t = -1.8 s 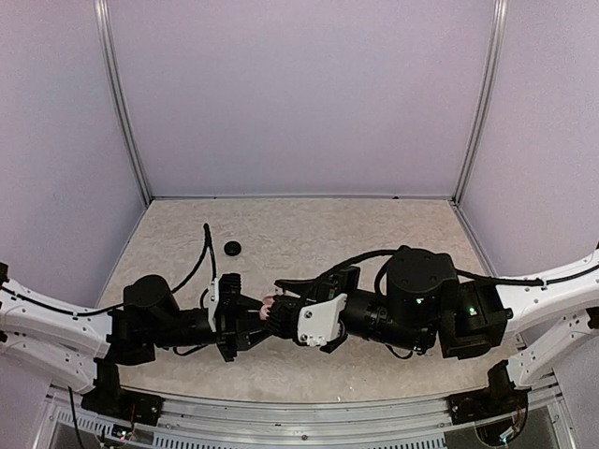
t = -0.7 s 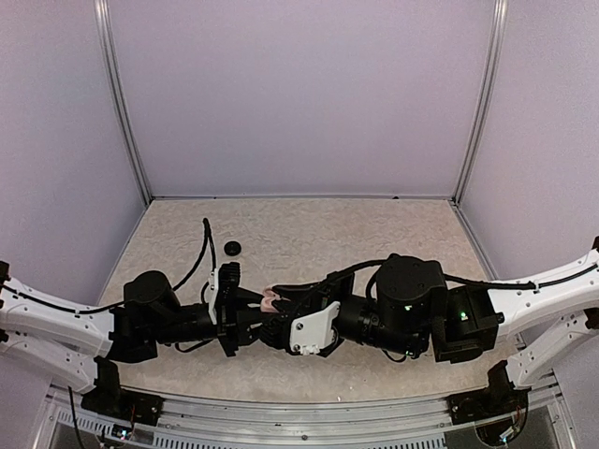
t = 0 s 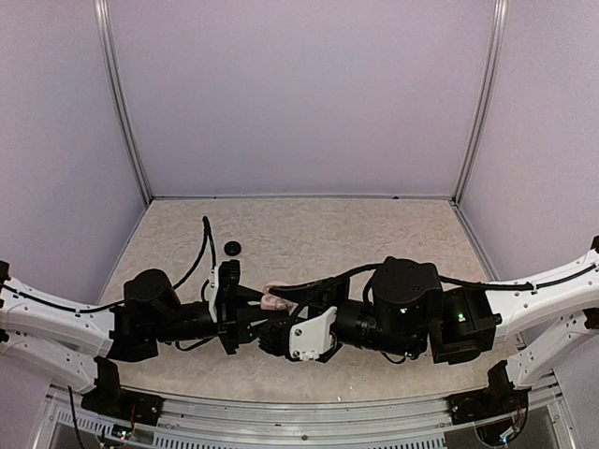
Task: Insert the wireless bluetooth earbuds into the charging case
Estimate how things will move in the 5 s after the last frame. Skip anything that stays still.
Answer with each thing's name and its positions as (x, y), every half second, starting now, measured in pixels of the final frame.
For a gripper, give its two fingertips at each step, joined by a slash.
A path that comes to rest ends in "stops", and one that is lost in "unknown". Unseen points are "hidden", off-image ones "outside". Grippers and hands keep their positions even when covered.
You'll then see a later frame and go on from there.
pink charging case: (277, 298) (274, 301) (273, 305) (277, 311) (283, 315) (288, 316) (292, 316) (294, 316) (295, 315) (294, 316) (291, 309)
pink earbud with black tip: (269, 300) (265, 304) (263, 308) (268, 313) (273, 317) (279, 319) (283, 319) (285, 319) (285, 317) hidden (282, 310)
robot's left gripper: (285, 302)/(287, 313) (281, 297)/(282, 307) (282, 313)/(281, 325) (287, 318)/(285, 330) (291, 320)/(290, 333) (297, 323)/(295, 335) (299, 324)/(298, 336) (301, 325)/(300, 337) (301, 321)/(301, 333) (301, 324)/(300, 337) (298, 315)/(297, 327)
robot's right gripper: (271, 317)/(272, 290) (279, 329)/(284, 274) (289, 316)/(296, 244) (282, 336)/(282, 266) (277, 329)/(281, 261) (276, 327)/(280, 261) (274, 328)/(278, 263) (274, 328)/(276, 264) (275, 321)/(278, 263) (272, 328)/(272, 273) (281, 331)/(278, 275)

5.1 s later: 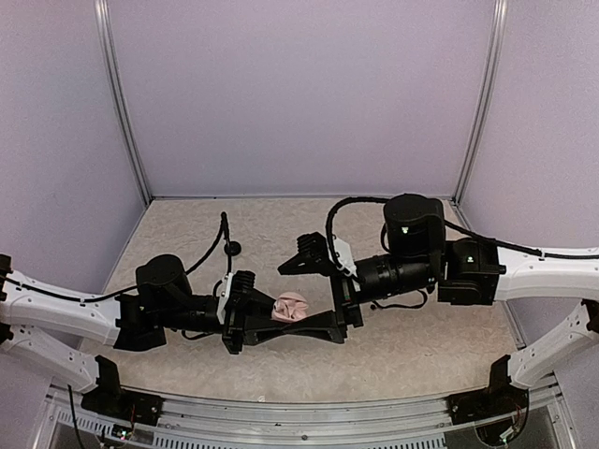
pink charging case: (290, 308) (290, 308) (291, 307) (291, 307) (289, 306) (286, 299) (280, 296) (275, 293) stops
pink earbud with black tip: (282, 309) (282, 310) hidden hidden hidden hidden hidden (267, 295) stops
robot's left gripper: (298, 313)/(297, 326) (297, 313)/(296, 324) (297, 313)/(297, 324) (297, 311)/(298, 322) (295, 306)/(297, 317) (292, 299)/(293, 310) (288, 297)/(289, 309) (281, 295)/(283, 305) stops
robot's right gripper: (284, 328)/(281, 270) (292, 320)/(287, 278) (283, 303)/(282, 279) (280, 306)/(280, 292) (280, 304)/(280, 292) (277, 313)/(277, 300) (298, 296)/(299, 267) (325, 273)/(331, 245) (286, 291)/(288, 256) (280, 284)/(286, 250) (282, 274)/(291, 241)

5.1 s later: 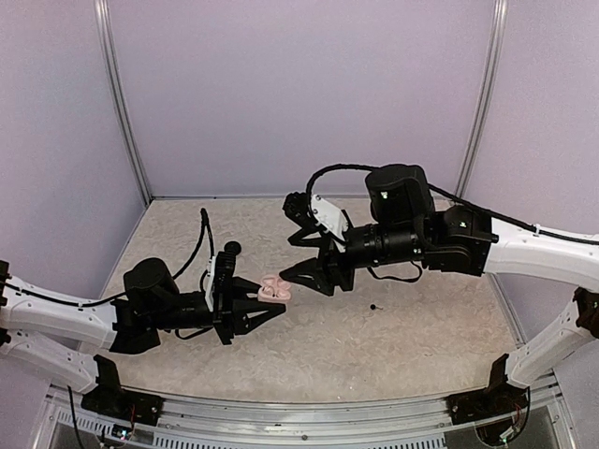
pink charging case: (274, 290) (274, 291) (273, 293) (272, 295) (272, 296) (272, 296) (272, 296) (270, 292) (265, 283) (265, 273) (268, 273)
pink earbud with black tip: (375, 308) (375, 308) (374, 308) (370, 309) (371, 307) (372, 308) (373, 310) (364, 296) (341, 253) (313, 247) (288, 262)
pink earbud with black tip: (267, 291) (266, 292) (266, 295) (265, 297) (265, 297) (265, 297) (265, 297) (263, 294) (257, 285) (257, 275) (261, 275)
robot's left gripper: (282, 296)/(283, 306) (282, 298)/(283, 308) (281, 298)/(282, 308) (280, 301)/(281, 311) (280, 301)/(281, 311) (280, 301)/(281, 311) (280, 301)/(281, 311) (278, 300)/(279, 310) (273, 289)/(274, 299) (274, 277)/(274, 286) (280, 281)/(279, 290)
robot's right gripper: (283, 272)/(293, 240) (345, 239)/(358, 222) (357, 308)/(367, 297) (365, 312)/(375, 302) (366, 308)/(375, 299) (369, 310)/(377, 302) (371, 311)/(376, 306) (367, 297)/(370, 293) (339, 245)/(342, 238) (314, 245)/(316, 234) (280, 274)/(281, 261)

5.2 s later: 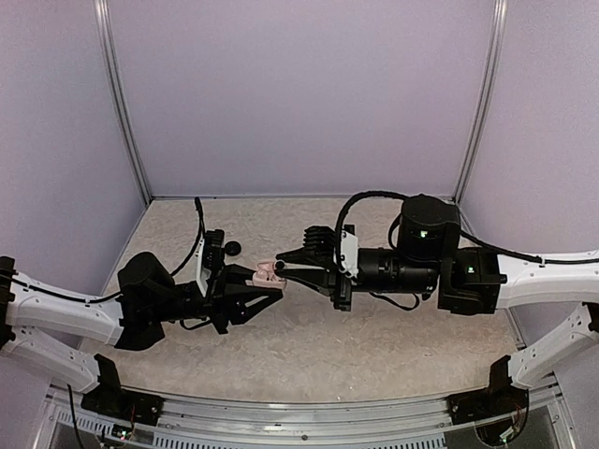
pink charging case: (270, 275) (270, 276) (266, 270) (266, 272) (266, 274) (267, 276) (272, 282) (274, 283) (273, 283) (271, 273) (265, 264)
pink earbud with black tip: (280, 268) (274, 269) (274, 269) (275, 271) (275, 273) (276, 276) (279, 283) (280, 285) (279, 285) (278, 275) (273, 266)
robot's left gripper: (280, 282)/(280, 291) (280, 282)/(280, 292) (277, 277)/(277, 287) (276, 278)/(276, 287) (276, 279)/(276, 289) (277, 284)/(277, 294) (283, 288)/(283, 298) (284, 291)/(284, 301) (283, 290)/(283, 301) (280, 278)/(281, 288) (275, 269)/(277, 279)
robot's right gripper: (277, 272)/(278, 260) (271, 274)/(273, 262) (269, 277)/(272, 262) (270, 285)/(275, 256) (283, 271)/(286, 251) (284, 280)/(285, 271) (283, 281)/(284, 274) (283, 287)/(283, 281) (287, 285)/(289, 268) (289, 281)/(292, 266) (282, 278)/(284, 269)

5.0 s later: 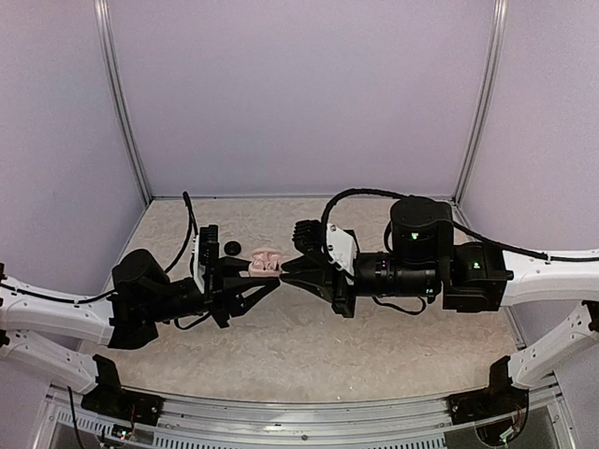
pink charging case: (265, 263) (266, 266) (266, 270) (267, 274) (267, 280) (268, 286) (268, 285) (268, 283) (270, 282) (277, 291) (283, 300)
pink earbud with black tip: (272, 266) (273, 269) (274, 273) (274, 277) (275, 284) (275, 290) hidden hidden hidden hidden hidden
pink earbud with black tip: (257, 265) (258, 268) (259, 272) (259, 277) (259, 283) (259, 289) hidden hidden hidden hidden hidden
robot's left gripper: (275, 269)/(277, 279) (277, 274)/(279, 284) (277, 276)/(278, 286) (276, 282)/(277, 293) (274, 280)/(274, 291) (276, 290)/(276, 302) (281, 295)/(281, 307) (281, 288)/(281, 299) (280, 287)/(279, 296) (289, 304)/(285, 313) (294, 310)/(290, 317)
robot's right gripper: (282, 277)/(284, 269) (283, 272)/(284, 267) (282, 274)/(283, 268) (283, 275)/(285, 266) (284, 278)/(287, 264) (295, 249)/(303, 227) (282, 270)/(287, 246) (284, 279)/(287, 250) (303, 306)/(302, 259) (298, 329)/(292, 278) (291, 323)/(287, 274)

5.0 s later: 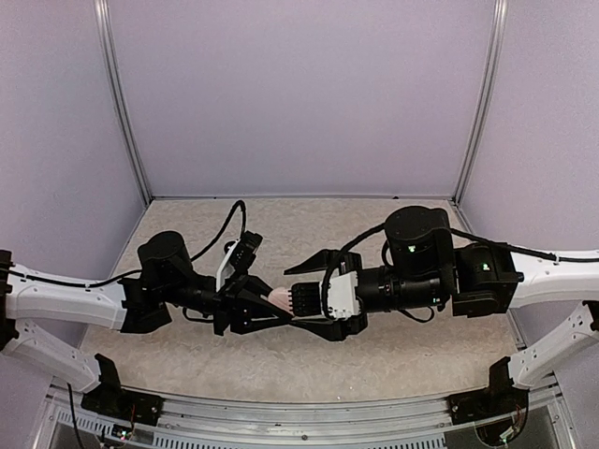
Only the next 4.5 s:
pink charging case: (283, 300) (284, 303) (285, 300) (286, 297) (290, 285) (303, 243) (276, 226) hidden hidden (265, 253)
robot's left gripper: (294, 310)/(290, 317) (295, 315)/(291, 321) (295, 311)/(291, 318) (296, 308)/(292, 314) (298, 294)/(289, 312) (240, 236)/(248, 249) (193, 225)/(213, 218) (187, 231)/(210, 220) (187, 233)/(211, 222) (201, 205)/(230, 194)
robot's right gripper: (291, 322)/(287, 274) (291, 330)/(285, 279) (293, 336)/(286, 286) (287, 319)/(285, 279) (286, 311)/(286, 278) (303, 248)/(312, 225) (272, 236)/(281, 223) (257, 248)/(265, 240) (257, 257)/(271, 245) (286, 196)/(309, 181)

